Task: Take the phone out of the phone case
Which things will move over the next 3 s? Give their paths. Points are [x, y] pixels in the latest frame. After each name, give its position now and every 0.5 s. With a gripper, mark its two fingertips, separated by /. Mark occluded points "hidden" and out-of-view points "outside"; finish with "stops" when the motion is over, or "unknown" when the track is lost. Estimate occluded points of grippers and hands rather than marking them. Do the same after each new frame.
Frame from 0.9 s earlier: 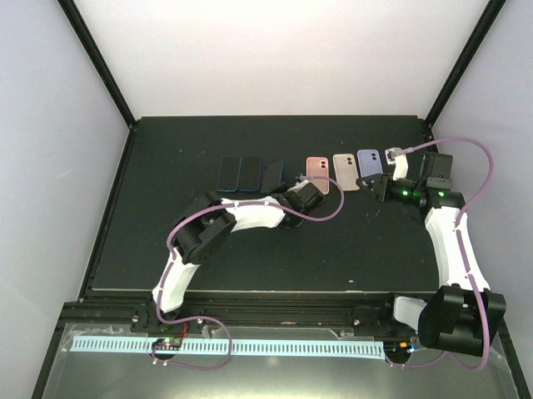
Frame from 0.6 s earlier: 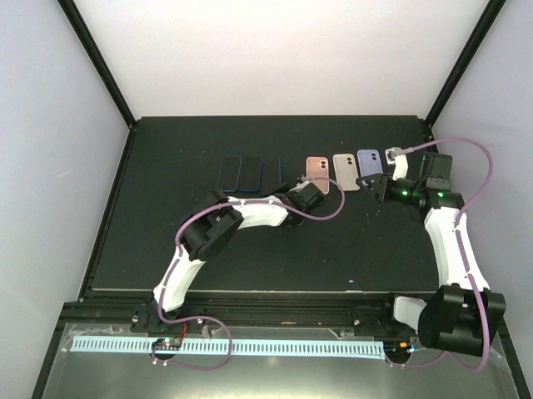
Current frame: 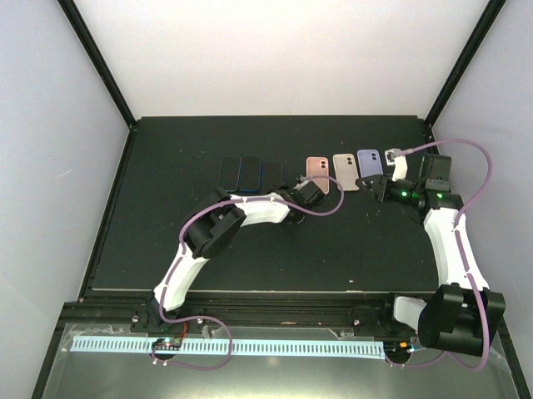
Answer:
dark phone with blue edge: [272, 179] [272, 179] [272, 179] [270, 178] [261, 177] stops
left gripper: [284, 185]/[274, 191] [290, 191]/[279, 190] [291, 183]/[280, 182] [285, 188]/[273, 186] [274, 185]/[263, 184] [242, 184]/[236, 200] [227, 196]/[223, 217]
right gripper: [356, 180]/[361, 186] [356, 180]/[361, 186] [356, 180]/[361, 186] [357, 180]/[361, 186] [359, 180]/[364, 187] [370, 168]/[373, 182] [376, 171]/[378, 193]

